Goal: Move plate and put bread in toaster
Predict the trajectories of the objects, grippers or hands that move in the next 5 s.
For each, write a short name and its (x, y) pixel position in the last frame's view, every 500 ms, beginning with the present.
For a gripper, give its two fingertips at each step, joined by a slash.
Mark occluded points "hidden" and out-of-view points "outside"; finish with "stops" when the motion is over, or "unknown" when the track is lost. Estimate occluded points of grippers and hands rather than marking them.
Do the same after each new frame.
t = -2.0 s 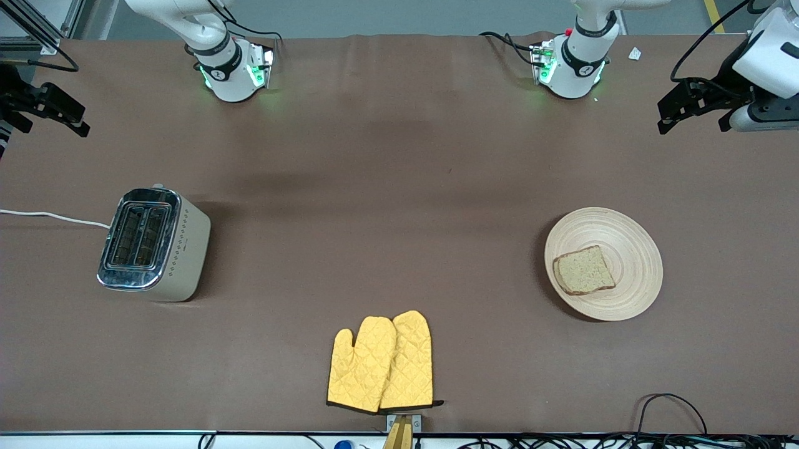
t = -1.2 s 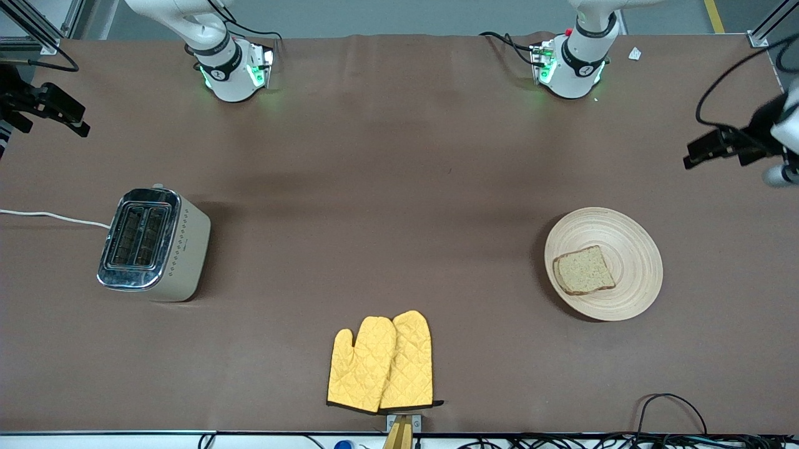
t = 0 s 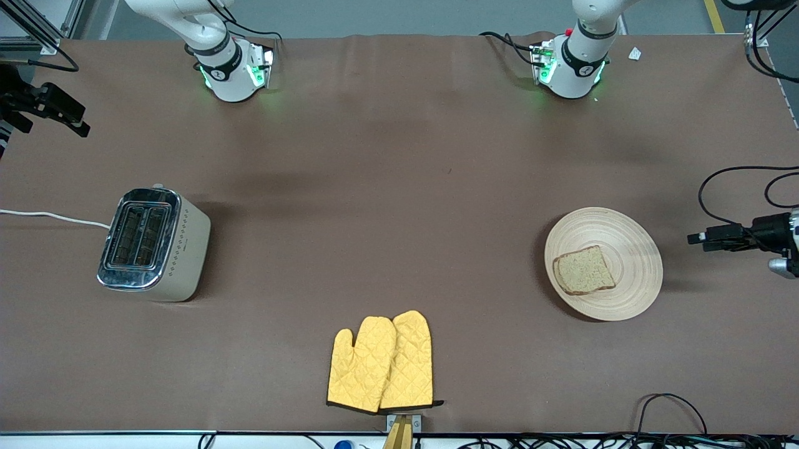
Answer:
round wooden plate: (603, 263) (603, 263) (602, 263) (591, 263) (547, 263) (484, 260) (427, 269) (391, 266) (382, 257) (376, 251) (375, 249)
slice of bread: (583, 271) (583, 271) (582, 270) (571, 269) (525, 267) (460, 263) (404, 274) (370, 272) (361, 262) (356, 257) (355, 256)
robot's left gripper: (689, 241)/(703, 248) (662, 250)/(667, 258) (650, 255)/(653, 260) (641, 261)/(642, 262) (597, 269)/(598, 270) (533, 269)/(534, 270) (476, 275)/(477, 276) (438, 267)/(440, 268) (429, 258)/(431, 258) (425, 250)/(426, 251) (415, 247)/(423, 251)

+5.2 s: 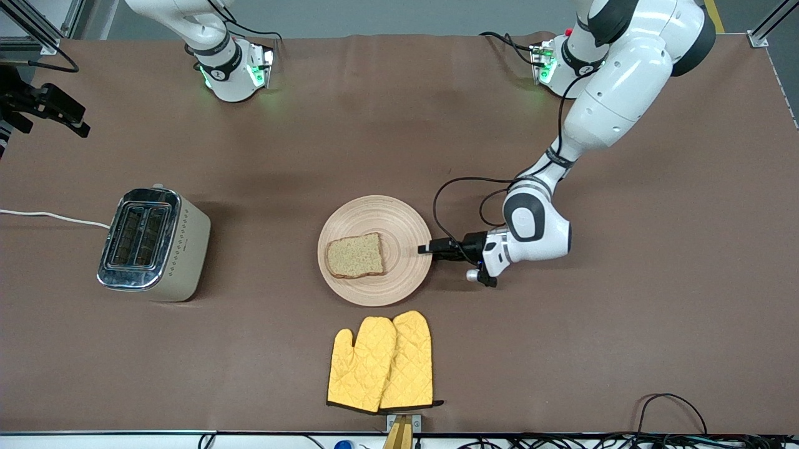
robot's left gripper: (418, 251)/(430, 256) (483, 284)/(503, 288) (586, 293)/(608, 295) (653, 267)/(692, 271) (704, 206)/(756, 206) (705, 167)/(762, 167) (695, 159)/(752, 161) (698, 148)/(755, 149) stops
robot's right gripper: (32, 129)/(85, 133) (76, 147)/(123, 145) (232, 219)/(272, 218) (281, 253)/(315, 256) (304, 256)/(338, 256) (316, 256)/(343, 255) (317, 259)/(338, 258) (320, 261)/(340, 260) (325, 261)/(343, 260) (333, 261)/(335, 261) (333, 260)/(334, 260)

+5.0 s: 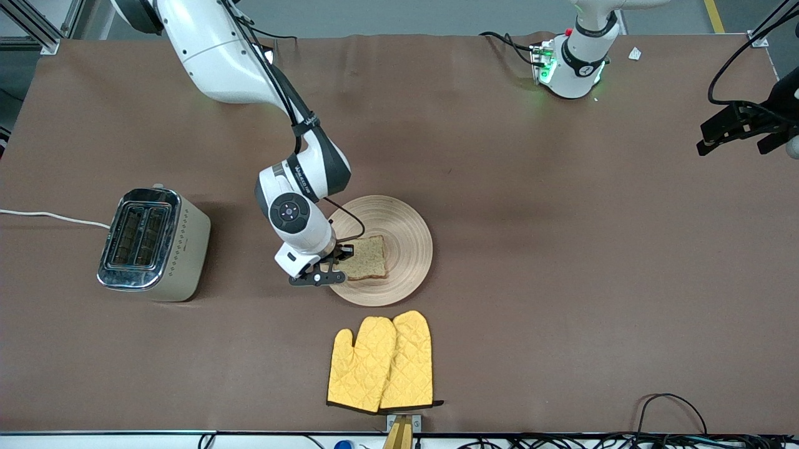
slice of bread: (358, 258) (306, 247) (238, 235) (154, 220) (128, 219) (132, 224) (135, 230) (138, 233) (141, 237) stops
robot's left gripper: (702, 150)/(758, 149) (703, 155)/(758, 154) (704, 160)/(760, 158) (707, 161)/(764, 158) (708, 161)/(765, 158) (707, 161)/(764, 158) (703, 161)/(761, 159) (711, 162)/(770, 160) (709, 165)/(768, 164) (702, 172)/(760, 170) (702, 168)/(760, 166)
robot's right gripper: (333, 260)/(335, 260) (284, 241)/(286, 241) (205, 224)/(208, 225) (134, 205)/(136, 206) (96, 216)/(98, 217) (110, 220)/(112, 221) (120, 223)/(122, 224) (122, 228)/(125, 229) (117, 226)/(148, 235) (111, 211)/(160, 229) (41, 193)/(97, 204)

